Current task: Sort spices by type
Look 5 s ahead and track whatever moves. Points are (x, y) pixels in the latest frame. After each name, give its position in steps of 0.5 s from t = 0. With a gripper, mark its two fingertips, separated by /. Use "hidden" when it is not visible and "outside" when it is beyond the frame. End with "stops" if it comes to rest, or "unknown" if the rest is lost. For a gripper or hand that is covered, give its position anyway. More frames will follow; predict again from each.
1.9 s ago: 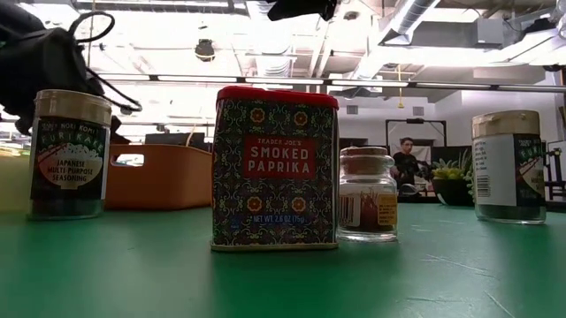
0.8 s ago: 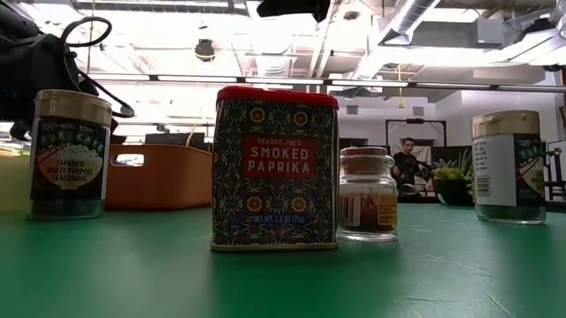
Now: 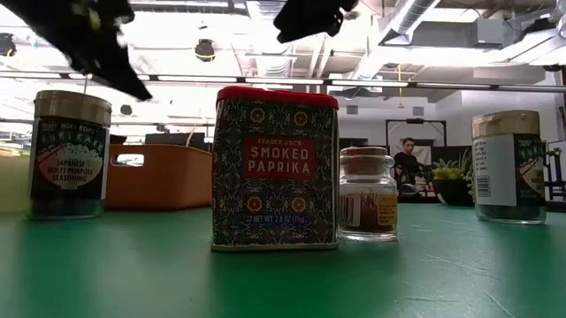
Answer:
furikake seasoning jar: (71, 155) (71, 155) (71, 155) (73, 151) (76, 131) (78, 115) hidden hidden hidden hidden hidden
robot's left gripper: (149, 95)/(153, 94) (131, 62)/(107, 33) (131, 91)/(86, 87) (118, 132)/(81, 134) (109, 154)/(82, 155) (104, 96)/(78, 84) (5, 52)/outside outside outside (87, 52)/(73, 38) (120, 53)/(110, 45)
robot's right gripper: (276, 27)/(278, 40) (279, 41)/(285, 49) (279, 40)/(284, 48) (279, 34)/(284, 43) (280, 31)/(284, 40) (280, 31)/(285, 40) (279, 28)/(283, 37) (277, 23)/(281, 33) (276, 23)/(281, 33) (284, 68)/(291, 69) (308, 98)/(309, 99)

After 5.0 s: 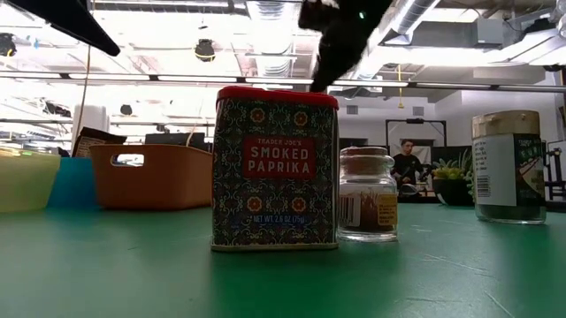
furikake seasoning jar: (508, 167) (508, 167) (508, 167) (508, 167) (508, 167) (508, 167) (499, 167) (464, 159) (393, 115) (294, 84) (249, 73)
robot's left gripper: (120, 53)/(110, 45) (136, 53)/(133, 51) (148, 58)/(145, 68) (152, 59)/(148, 73) (150, 63)/(144, 75) (147, 66)/(139, 79) (146, 68)/(138, 80) (142, 72)/(132, 83) (159, 68)/(148, 75) (217, 58)/(211, 38) (243, 73)/(240, 59)
robot's right gripper: (308, 98)/(309, 99) (394, 115)/(386, 118) (447, 98)/(430, 114) (504, 95)/(477, 107) (518, 96)/(487, 101) (527, 100)/(508, 109) (521, 149)/(490, 147) (487, 159)/(462, 159) (375, 103)/(370, 111) (300, 85)/(305, 94) (250, 50)/(255, 64)

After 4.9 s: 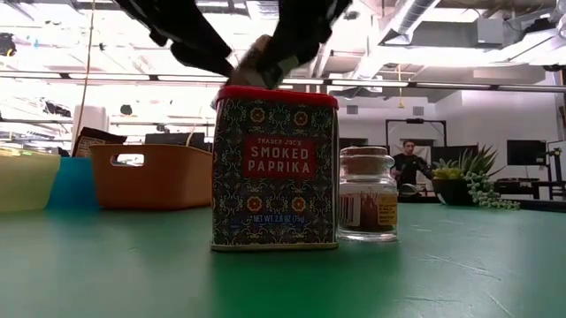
furikake seasoning jar: (251, 79) (241, 49) (218, 79) (252, 24) hidden hidden hidden hidden (275, 12) (268, 18) (203, 33)
robot's left gripper: (236, 73)/(232, 57) (250, 71)/(246, 62) (226, 93)/(222, 91) (262, 38)/(262, 26) outside outside (270, 2)/outside outside outside outside (217, 18)/outside
robot's right gripper: (258, 65)/(263, 77) (247, 32)/(251, 50) (296, 12)/(298, 32) (277, 60)/(286, 76) outside/(264, 18) outside (262, 29)/(271, 41) (265, 37)/(274, 47) (269, 48)/(278, 58) (269, 46)/(277, 56) (277, 46)/(284, 58)

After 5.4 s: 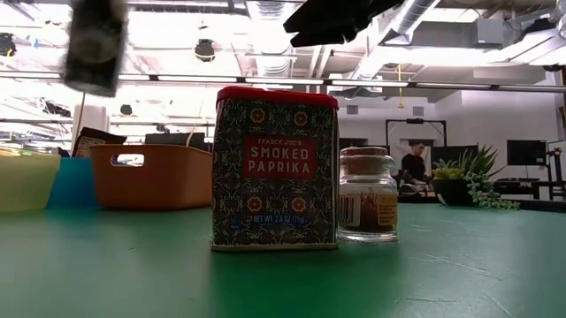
furikake seasoning jar: (96, 41) (28, 106) (16, 132) (4, 157) stops
smoked paprika tin: hidden hidden hidden hidden hidden hidden hidden hidden (3, 133) (109, 87) (142, 119)
robot's left gripper: (122, 36)/(112, 19) (49, 95)/(50, 88) (24, 114)/(23, 112) (54, 83)/(46, 67) (35, 52)/outside outside outside outside outside (132, 84)/(127, 68) (169, 113)/(166, 111)
robot's right gripper: (285, 28)/(292, 43) (284, 27)/(292, 41) (285, 27)/(292, 42) (284, 26)/(292, 41) (297, 67)/(306, 76) (294, 67)/(304, 73) (288, 53)/(298, 58) (288, 53)/(299, 59) (289, 54)/(300, 61) (300, 63)/(309, 72) (301, 55)/(309, 67)

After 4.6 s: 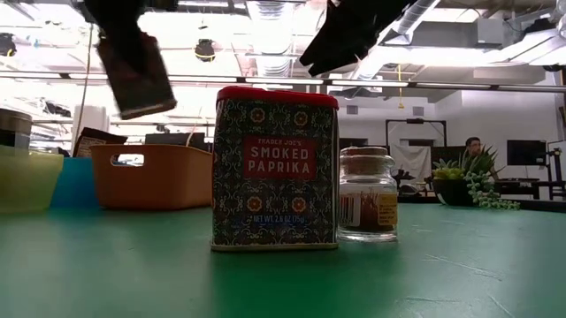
smoked paprika tin: (275, 169) (275, 169) (275, 169) (275, 169) (275, 169) (275, 169) (268, 168) (174, 168) (92, 169) stops
smoked paprika tin: (136, 76) (144, 130) (141, 171) hidden hidden hidden hidden hidden hidden hidden hidden
robot's left gripper: (148, 85)/(146, 74) (170, 123)/(167, 122) (154, 154)/(146, 156) (176, 125)/(170, 123) (183, 94)/(169, 91) (161, 53)/(147, 42) (157, 50)/(144, 37) (174, 40)/(160, 20) (136, 66)/(99, 30) (136, 113)/(69, 88) (140, 133)/(73, 115)
robot's right gripper: (301, 62)/(310, 72) (302, 56)/(310, 68) (303, 57)/(310, 69) (302, 57)/(310, 69) (321, 7)/(307, 45) (283, 60)/(275, 89) (296, 150)/(284, 153) (248, 143)/(249, 142) (266, 155)/(266, 153) (288, 89)/(289, 93) (287, 54)/(290, 60)

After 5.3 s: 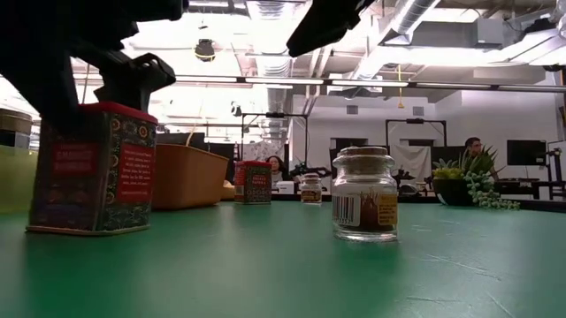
smoked paprika tin: (94, 169) (136, 126) (164, 110) (171, 135) (176, 156) (175, 161) (175, 161) (177, 165) hidden hidden hidden
robot's left gripper: (140, 148)/(79, 134) (144, 146)/(105, 138) (194, 67)/(188, 62) (198, 92)/(202, 94) (179, 133)/(179, 138) (183, 139)/(179, 138) (185, 138)/(177, 137) (190, 147)/(176, 147) (223, 125)/(218, 124) (249, 135)/(258, 134) (248, 163)/(259, 165)
robot's right gripper: (287, 48)/(290, 55) (287, 48)/(290, 55) (299, 65)/(304, 66) (293, 70)/(299, 71) (294, 69)/(299, 71) (292, 67)/(298, 69) (291, 64)/(296, 66) (288, 61)/(294, 63) (298, 65)/(302, 67) (322, 65)/(326, 67) (334, 53)/(338, 58)

